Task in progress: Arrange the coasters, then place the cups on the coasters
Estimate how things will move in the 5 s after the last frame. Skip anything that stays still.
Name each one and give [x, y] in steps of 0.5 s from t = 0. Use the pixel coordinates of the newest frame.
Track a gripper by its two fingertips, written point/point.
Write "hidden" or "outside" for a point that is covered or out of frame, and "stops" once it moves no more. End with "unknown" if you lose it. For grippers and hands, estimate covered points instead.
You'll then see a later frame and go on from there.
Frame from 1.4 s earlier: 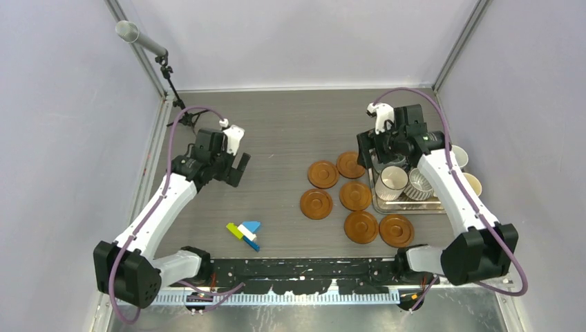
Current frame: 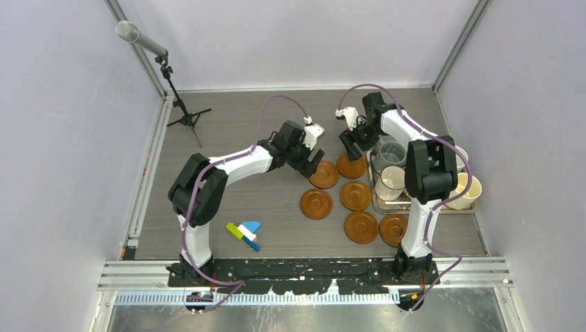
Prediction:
brown round coaster: [322, 174] [309, 169] [296, 165] [282, 160] [282, 149] [281, 139] [281, 130] [280, 126] [280, 122] stops
brown round coaster: [351, 164] [345, 163] [339, 162] [333, 161] [329, 149] [324, 137] [321, 127] [321, 121] stops
robot's left gripper: [299, 157]/[315, 171] [307, 159]/[322, 173] [302, 158]/[310, 166] [271, 151]/[280, 157] [267, 140]/[276, 145] [271, 130]/[281, 134] [270, 121]/[280, 124] [268, 118]/[280, 121] [266, 113]/[280, 117] [266, 112]/[280, 116] [261, 102]/[279, 107]
robot's right gripper: [350, 160]/[360, 149] [350, 161]/[360, 151] [347, 163]/[355, 154] [335, 158]/[340, 151] [325, 142]/[330, 136] [324, 129]/[330, 124] [324, 126]/[330, 120] [322, 117]/[329, 111] [321, 115]/[328, 109] [320, 116]/[328, 109] [323, 111]/[332, 104]

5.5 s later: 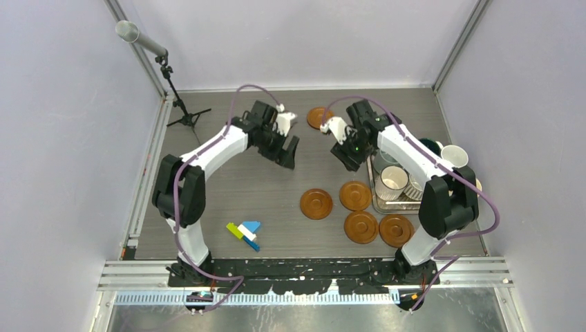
brown round coaster: [316, 204] [316, 204] [316, 204] [313, 201] [308, 195] [301, 188] [291, 179] [282, 170] [283, 164] stops
brown round coaster: [355, 195] [355, 195] [355, 195] [355, 195] [355, 195] [350, 191] [340, 182] [330, 173] [324, 161] stops
robot's left gripper: [277, 158]/[293, 166] [283, 173]/[301, 183] [296, 178]/[312, 195] [305, 184]/[316, 203] [299, 182]/[307, 193] [292, 179]/[300, 188] [274, 169]/[282, 175] [269, 162]/[278, 167] [270, 156]/[280, 160] stops
robot's right gripper: [348, 169]/[356, 156] [355, 185]/[362, 172] [359, 189]/[366, 177] [359, 189]/[366, 179] [356, 191]/[364, 180] [355, 191]/[361, 183] [344, 183]/[350, 177] [334, 169]/[340, 164] [328, 157]/[335, 152] stops

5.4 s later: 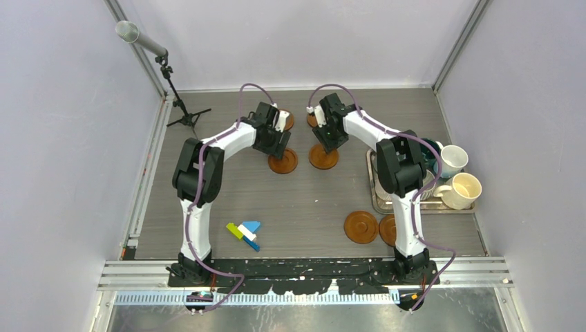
brown round coaster: [361, 227] [361, 227] [361, 227] [361, 227] [361, 227] [360, 226] [346, 220] [311, 206] [299, 204] [289, 201] [287, 201]
brown round coaster: [396, 230] [396, 230] [396, 230] [396, 230] [396, 230] [396, 230] [396, 230] [396, 230] [396, 231] [389, 231] [371, 227]
robot's left gripper: [267, 152]/[281, 157] [268, 142]/[285, 150] [305, 173]/[319, 190] [331, 193]/[343, 212] [344, 202]/[356, 219] [350, 204]/[360, 221] [338, 203]/[343, 214] [304, 192]/[309, 200] [289, 191]/[294, 197] [269, 190]/[276, 197] [272, 186]/[284, 196]
robot's right gripper: [327, 152]/[336, 147] [327, 146]/[338, 138] [370, 182]/[380, 170] [395, 221]/[399, 212] [397, 228]/[399, 224] [397, 228]/[399, 224] [398, 229]/[400, 225] [397, 230]/[399, 225] [395, 233]/[396, 228] [386, 233]/[388, 228] [369, 230]/[371, 224]

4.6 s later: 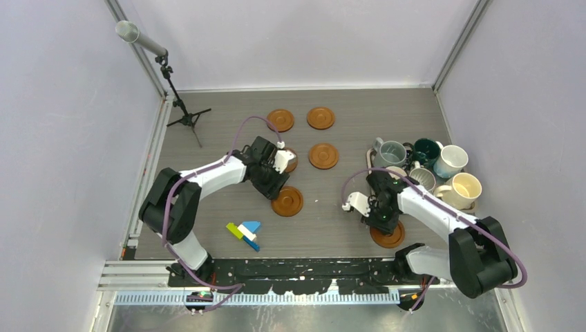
brown round coaster: [287, 201] [287, 201] [285, 201] [276, 203] [272, 204] [272, 204] [273, 204] [276, 204] stops
brown round coaster: [387, 231] [367, 227] [351, 220] [333, 213] [331, 212] [331, 212] [331, 212] [330, 207] stops
robot's left gripper: [268, 189]/[277, 198] [273, 186]/[285, 196] [272, 186]/[281, 195] [263, 191]/[271, 201] [253, 190]/[266, 205] [259, 185]/[269, 202] [271, 188]/[276, 200] [276, 189]/[279, 198] stops
robot's right gripper: [383, 233]/[384, 227] [364, 228]/[365, 222] [348, 221]/[349, 215] [329, 215]/[331, 207] [330, 205]/[337, 191] [333, 209]/[344, 194] [332, 206]/[340, 194] [332, 201]/[339, 192] stops

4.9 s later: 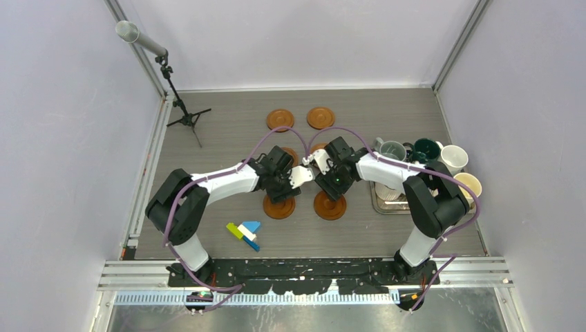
robot's left gripper: [279, 188]/[283, 201] [276, 188]/[281, 205] [268, 166]/[281, 190] [266, 170]/[280, 192] [269, 170]/[283, 192] [269, 170]/[283, 192] [268, 168]/[282, 191] [269, 167]/[282, 190] [286, 161]/[299, 181] [347, 145]/[357, 164] [358, 159]/[365, 176]
robot's right gripper: [331, 199]/[339, 189] [329, 194]/[340, 183] [332, 170]/[348, 156] [368, 160]/[388, 151] [363, 140]/[381, 130] [364, 143]/[381, 134] [364, 147]/[379, 138] [365, 157]/[374, 150] [364, 163]/[374, 153] [388, 135]/[407, 130] [409, 136]/[426, 137]

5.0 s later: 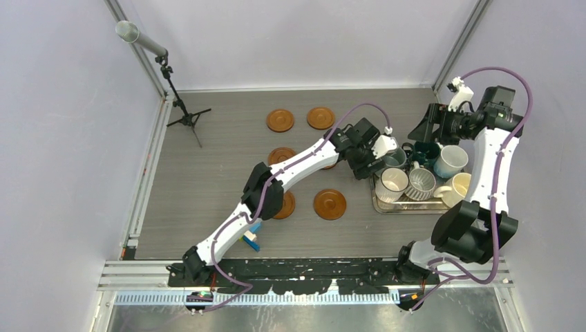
grey-green mug: [388, 160] [388, 160] [388, 160] [385, 160] [361, 128] [314, 114] [280, 105] [281, 109] [281, 113] stops
robot's left gripper: [359, 159]/[366, 176] [368, 159]/[373, 171] [372, 164]/[374, 168] [369, 163]/[371, 168] [346, 133]/[349, 137] [286, 114]/[290, 116] [268, 112]/[272, 114] [269, 116]/[273, 118] [268, 121]/[272, 123] stops
robot's right gripper: [409, 136]/[426, 137] [413, 139]/[430, 141] [412, 141]/[427, 143] [410, 141]/[424, 144] [408, 137]/[421, 143] [392, 137]/[406, 143] [383, 137]/[397, 142] stops

